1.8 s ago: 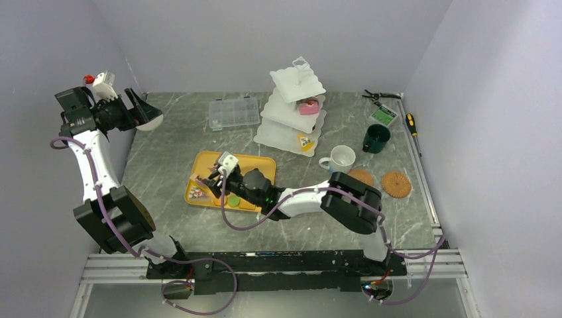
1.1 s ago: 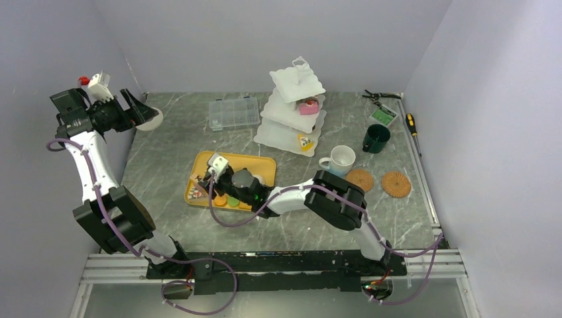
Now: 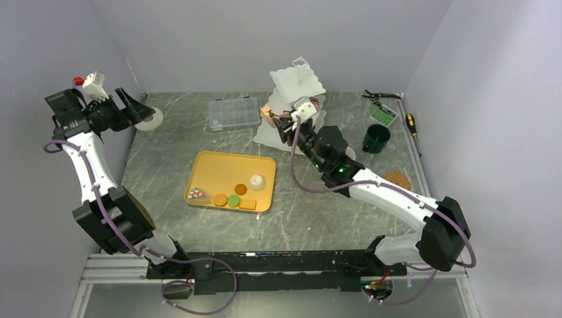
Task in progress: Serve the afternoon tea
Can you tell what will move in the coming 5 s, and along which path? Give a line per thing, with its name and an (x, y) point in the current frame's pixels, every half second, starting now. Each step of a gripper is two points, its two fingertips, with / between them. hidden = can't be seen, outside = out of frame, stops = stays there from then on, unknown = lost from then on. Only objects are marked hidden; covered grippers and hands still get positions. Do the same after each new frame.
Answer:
yellow cake piece: (267, 112) (286, 113) (302, 114) stops
decorated triangular cake slice: (197, 193) (197, 193) (197, 193) (197, 193) (197, 193) (197, 193) (197, 193) (196, 193) (205, 178) (238, 151) (273, 138)
robot's right gripper: (274, 118)/(283, 112) (297, 125)/(305, 120) (304, 116)/(313, 112) (299, 118)/(312, 112) (293, 117)/(311, 108) (229, 176)/(240, 160) (201, 190)/(209, 172) (197, 194)/(202, 180) (199, 187)/(204, 177) (239, 136)/(247, 128) (271, 141)/(280, 136)

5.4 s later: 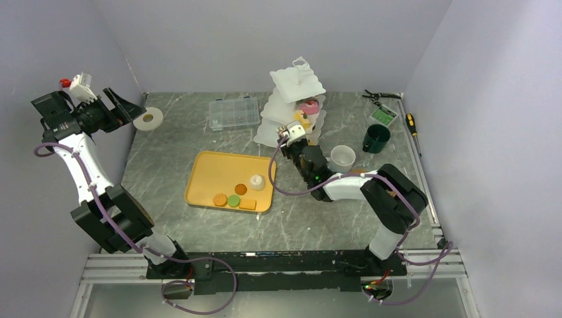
round white pastry: (256, 182) (256, 182) (256, 182) (256, 182) (256, 182) (256, 181) (259, 169) (271, 138) (269, 137) hidden hidden
robot's right gripper: (280, 135)/(289, 130) (284, 137)/(293, 133) (282, 139)/(297, 133) (262, 156)/(277, 147) (250, 176)/(263, 165) (249, 183)/(261, 171) (252, 177)/(260, 169) (267, 136)/(276, 130) (262, 136)/(271, 130) (259, 134)/(270, 128) (257, 135)/(271, 127)

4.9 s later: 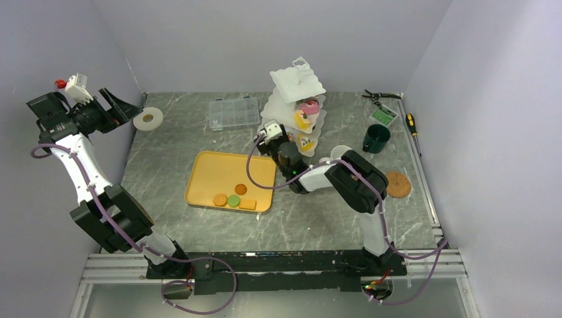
robot's right gripper: (257, 135)/(270, 128) (246, 157)/(259, 146) (239, 187)/(250, 174) (235, 189)/(245, 176) (235, 184)/(245, 172) (238, 187)/(249, 174) (238, 186)/(249, 174) (241, 182)/(252, 170) (244, 180)/(256, 169) (239, 177)/(251, 166) (240, 176)/(248, 168)

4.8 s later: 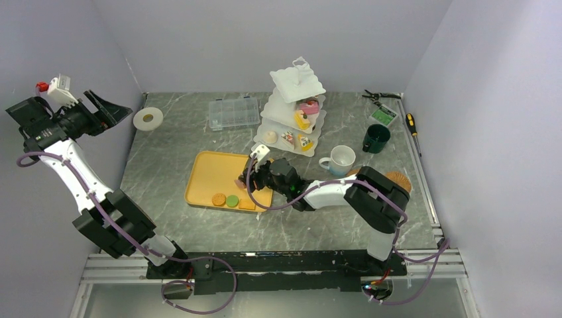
round brown cookie: (241, 183) (243, 177) (245, 141) (255, 127) (268, 118) (275, 113) hidden (282, 114) stops
robot's right gripper: (239, 177)/(249, 167) (242, 174)/(250, 166) (243, 146)/(252, 138) (266, 101)/(276, 94) (270, 111)/(280, 104) (274, 108)/(284, 102) (273, 109)/(287, 103) (269, 116)/(284, 109) (236, 158)/(248, 145) (229, 195)/(238, 180) (229, 205)/(238, 190)

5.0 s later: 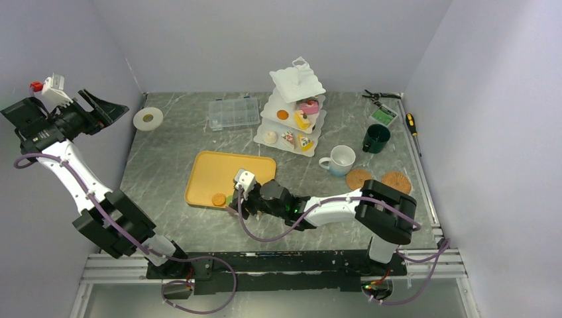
round green cookie: (232, 201) (232, 201) (232, 201) hidden hidden hidden hidden hidden (234, 196) (235, 195) (237, 188)
robot's right gripper: (229, 205)/(238, 190) (227, 201)/(236, 186) (226, 195)/(235, 180) (225, 197)/(234, 182) (226, 198)/(235, 183) (229, 199)/(238, 184) (233, 191)/(243, 177) (231, 194)/(241, 180) (234, 192)/(244, 178) (234, 193)/(243, 182) (239, 190)/(246, 180)

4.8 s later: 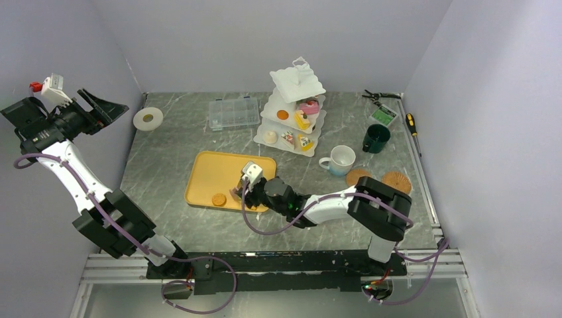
round green cookie: (237, 193) (237, 178) (269, 122) (296, 77) (301, 81) (306, 84) stops
robot's right gripper: (236, 191)/(244, 181) (237, 177)/(245, 166) (257, 103)/(269, 94) (299, 76)/(312, 70) (310, 74)/(324, 68) (306, 80)/(323, 73) (304, 92)/(321, 83) (244, 150)/(256, 135) (222, 194)/(229, 178) (213, 193)/(221, 177) (210, 198)/(219, 183)

